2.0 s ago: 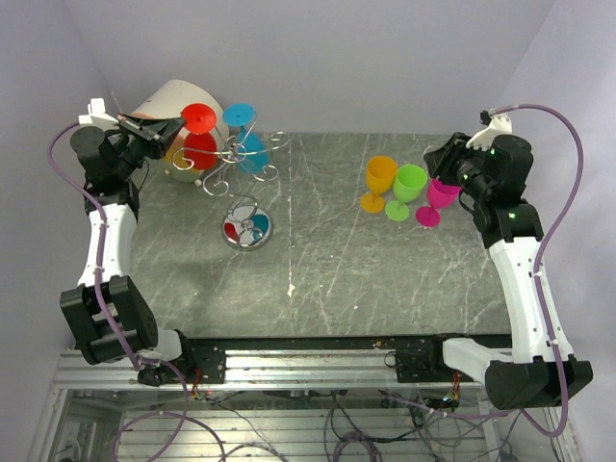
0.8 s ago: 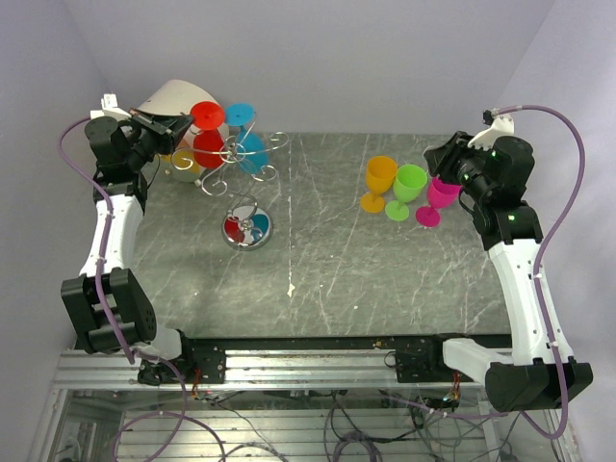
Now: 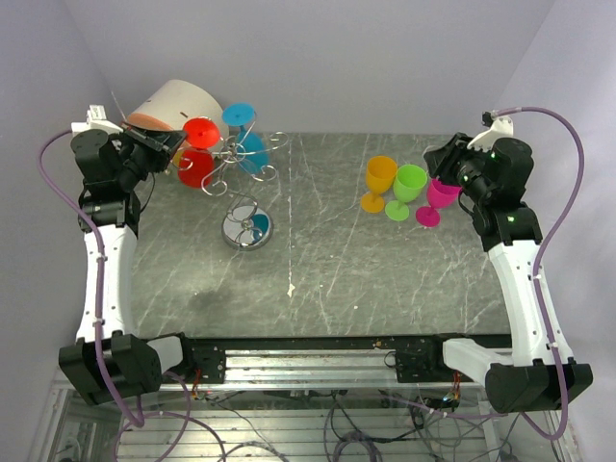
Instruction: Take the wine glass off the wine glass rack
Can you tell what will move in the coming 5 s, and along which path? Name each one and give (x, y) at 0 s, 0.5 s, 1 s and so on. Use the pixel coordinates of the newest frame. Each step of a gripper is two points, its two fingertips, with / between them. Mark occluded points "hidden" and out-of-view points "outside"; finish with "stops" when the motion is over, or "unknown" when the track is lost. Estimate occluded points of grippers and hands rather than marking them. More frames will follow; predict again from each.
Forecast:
red wine glass: (197, 156) (169, 149) (166, 124) (194, 80) (211, 93) (229, 133) (237, 149) (244, 150) (281, 139) (366, 150) (392, 194)
robot's left gripper: (183, 133)/(183, 133) (152, 136)/(152, 136) (156, 108)/(156, 108) (160, 75)/(160, 75) (163, 101)/(163, 101) (176, 143)/(176, 143) (183, 154)/(183, 154) (183, 155)/(183, 155) (196, 148)/(191, 147) (161, 127)/(168, 123) (173, 131)/(180, 127)
robot's right gripper: (426, 154)/(437, 155) (426, 154)/(436, 156) (414, 153)/(423, 153) (384, 145)/(388, 139) (337, 145)/(326, 123) (306, 144)/(288, 131) (293, 159)/(272, 144) (279, 156)/(276, 153) (302, 169)/(301, 167) (382, 134)/(384, 133) (385, 195)/(387, 195)

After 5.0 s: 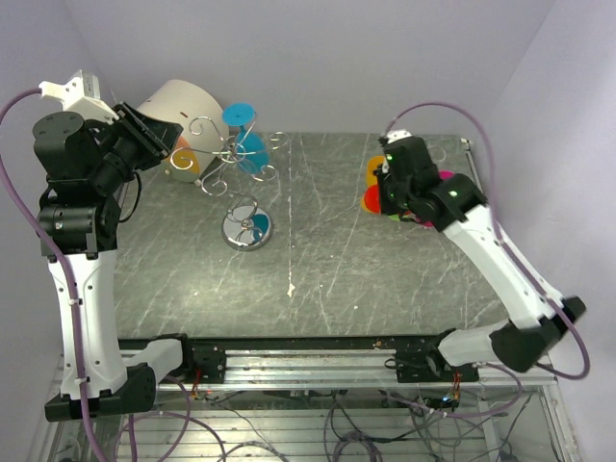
red wine glass: (393, 194) (390, 213) (382, 217) (377, 214) stops
robot's left gripper: (173, 130)/(180, 126) (174, 133)/(181, 129) (176, 134)/(184, 130) (179, 134)/(189, 128) (197, 100)/(204, 93) (199, 75)/(204, 72) (217, 97)/(223, 93) (226, 102)/(232, 99) (230, 106)/(234, 104) (235, 107)/(235, 107) (233, 105)/(238, 101)
robot's right gripper: (381, 201)/(384, 200) (377, 215)/(379, 215) (370, 218)/(376, 217) (377, 198)/(389, 197) (397, 172)/(410, 172) (392, 179)/(405, 179) (384, 184)/(396, 183) stops

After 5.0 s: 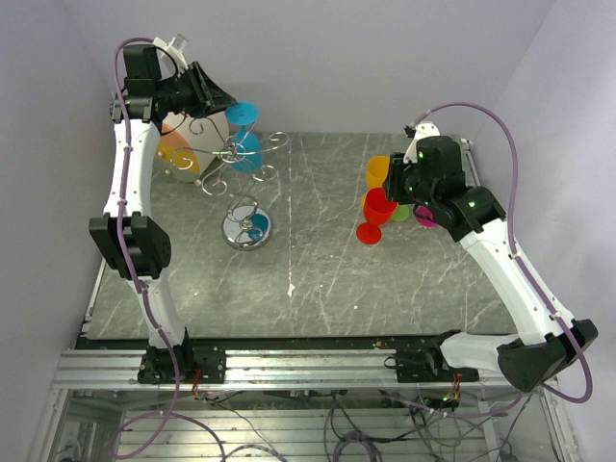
blue wine glass: (245, 139) (246, 139) (242, 137) (238, 134) (250, 123) (250, 122) (233, 132) (226, 119) (229, 69) (242, 97) (253, 167)
robot's left gripper: (234, 106)/(238, 102) (229, 108)/(235, 104) (232, 115)/(236, 111) (236, 111)/(238, 109) (244, 112)/(244, 112) (243, 109)/(243, 109) (228, 116)/(228, 116) (218, 101)/(218, 101) (214, 71)/(214, 71) (207, 96)/(207, 96) (206, 191)/(206, 191)
robot's right gripper: (384, 185)/(397, 184) (385, 186)/(397, 185) (386, 189)/(398, 188) (385, 190)/(397, 189) (385, 190)/(397, 189) (385, 190)/(398, 189) (386, 191)/(398, 190) (385, 189)/(397, 189) (377, 186)/(389, 185) (337, 169)/(346, 160) (326, 165)/(319, 145)

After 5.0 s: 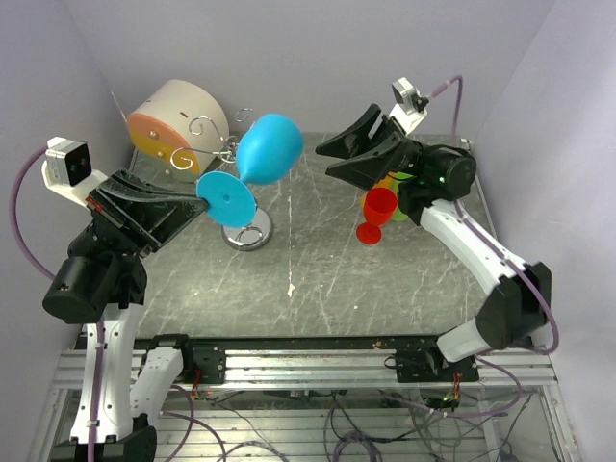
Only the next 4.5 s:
blue wine glass: (253, 168) (259, 176) (264, 178) (311, 183) (398, 192) (452, 205) (444, 225) (424, 225) (413, 224) (407, 224)
robot's left gripper: (207, 197)/(207, 197) (212, 202)/(212, 202) (214, 203)/(214, 203) (219, 188)/(216, 191) (186, 168)/(192, 168) (180, 192)/(187, 191) (184, 206)/(190, 205) (186, 213)/(192, 212) (186, 218)/(192, 217) (182, 219)/(192, 217)
robot's right gripper: (326, 167)/(317, 148) (317, 181)/(300, 164) (304, 180)/(297, 174) (328, 195)/(326, 192) (433, 160)/(435, 160) (435, 217)/(437, 217) (427, 220)/(429, 220) (408, 222)/(410, 222) (402, 216)/(408, 216) (397, 197)/(422, 199)

